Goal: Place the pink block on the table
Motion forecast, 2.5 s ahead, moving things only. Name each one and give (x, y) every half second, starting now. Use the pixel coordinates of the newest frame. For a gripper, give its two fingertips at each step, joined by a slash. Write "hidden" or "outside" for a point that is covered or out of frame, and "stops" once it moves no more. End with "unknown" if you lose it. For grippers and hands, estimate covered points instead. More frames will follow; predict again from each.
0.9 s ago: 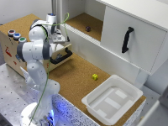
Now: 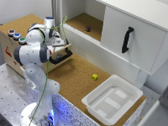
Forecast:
pink block: (49, 52) (51, 51) (54, 46) (62, 42) (70, 49) hidden
gripper: (54, 49)/(46, 50) (53, 49)/(49, 50) (56, 43)/(53, 44) (64, 39)/(61, 39) (73, 47)/(70, 45) (79, 54)/(76, 53)

